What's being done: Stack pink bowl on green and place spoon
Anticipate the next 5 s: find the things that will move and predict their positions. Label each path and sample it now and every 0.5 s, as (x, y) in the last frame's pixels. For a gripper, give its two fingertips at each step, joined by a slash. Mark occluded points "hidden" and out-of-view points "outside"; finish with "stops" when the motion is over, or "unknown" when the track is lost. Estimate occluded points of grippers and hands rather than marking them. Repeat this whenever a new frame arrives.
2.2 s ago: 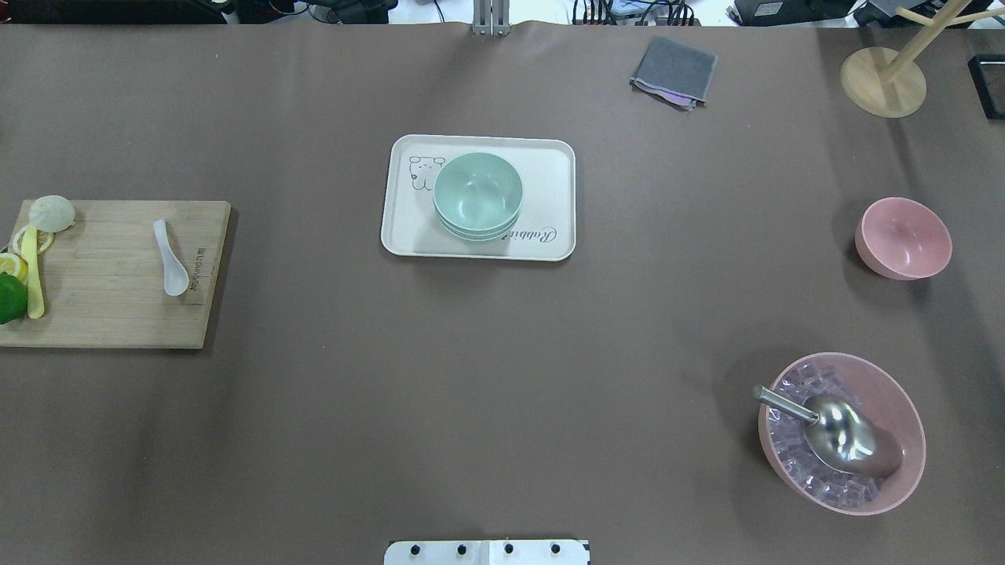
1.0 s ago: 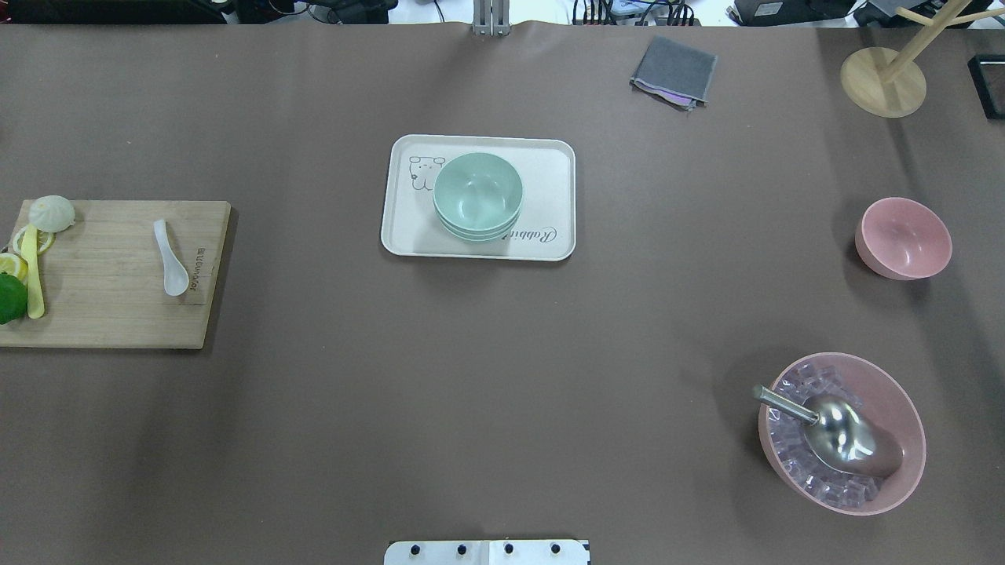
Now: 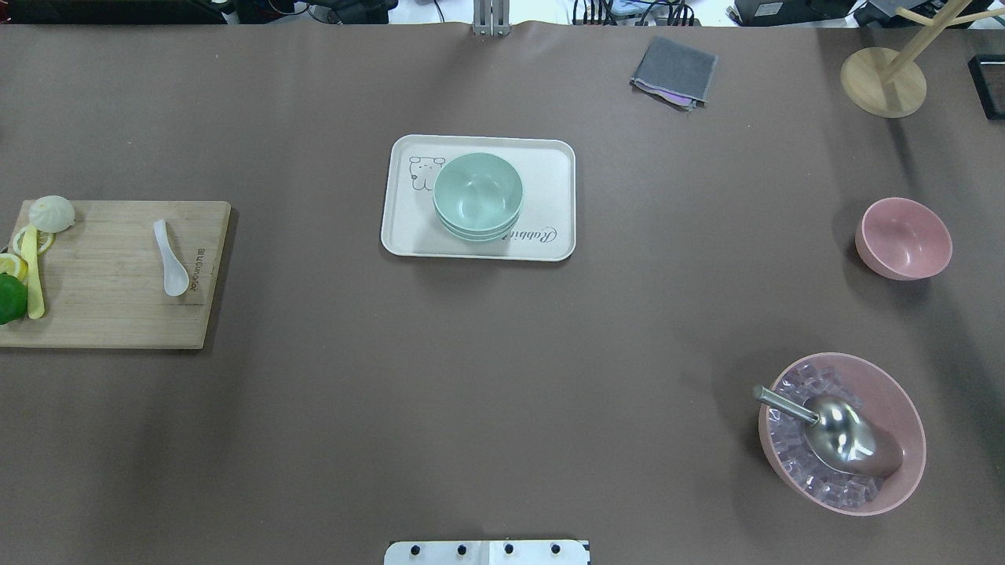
small pink bowl: (903, 239) (903, 239) (903, 239) (899, 238) (773, 199) (617, 148) (540, 157) (478, 178) (475, 184) stops
robot's left gripper: outside outside outside outside outside outside outside/(59, 221) (33, 234)/(95, 227) (81, 271)/(142, 259) (137, 251)/(192, 240) (142, 247)/(188, 238)
robot's right gripper: outside (939, 222)/(991, 211) (905, 231)/(956, 223) (911, 237)/(934, 233) (860, 194)/(863, 194) (660, 161)/(663, 162) (544, 167)/(547, 168) (518, 197)/(521, 198) (517, 204)/(519, 205) (508, 192)/(531, 202) (539, 149)/(594, 178)

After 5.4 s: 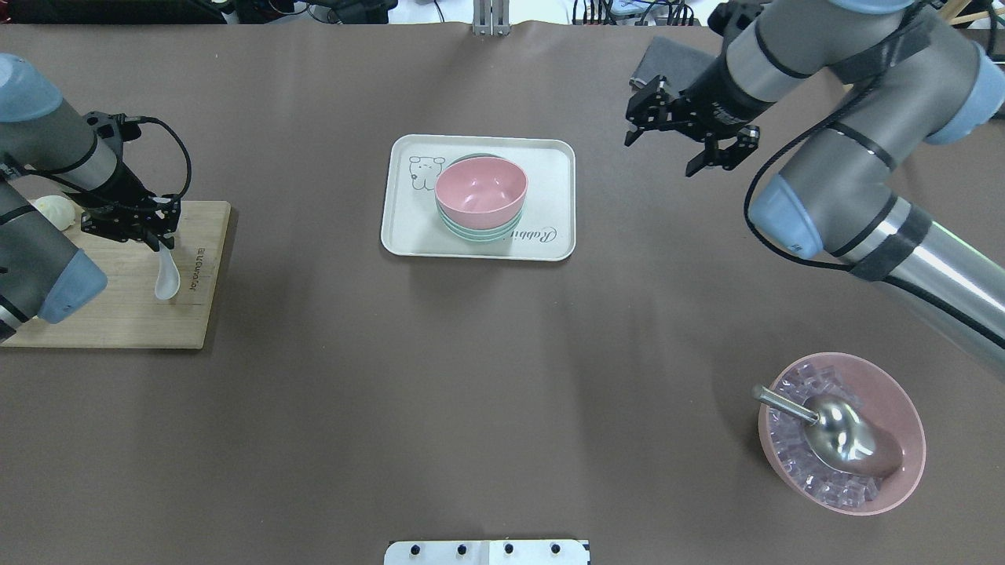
white ceramic spoon: (165, 265) (192, 251) (259, 220) (383, 177) (450, 166) (464, 176) stops
robot's left gripper: (160, 247)/(173, 245) (165, 246)/(175, 244) (246, 199)/(256, 196) (384, 152)/(394, 148) (443, 140)/(454, 136) (448, 155)/(465, 149) (371, 150)/(426, 131) (111, 157)/(179, 167) outside outside outside
robot's right gripper: (632, 142)/(687, 169) (719, 117)/(773, 144) (807, 119)/(861, 139) (924, 170)/(979, 173) (959, 186)/outside (963, 189)/outside (969, 188)/outside outside outside outside outside

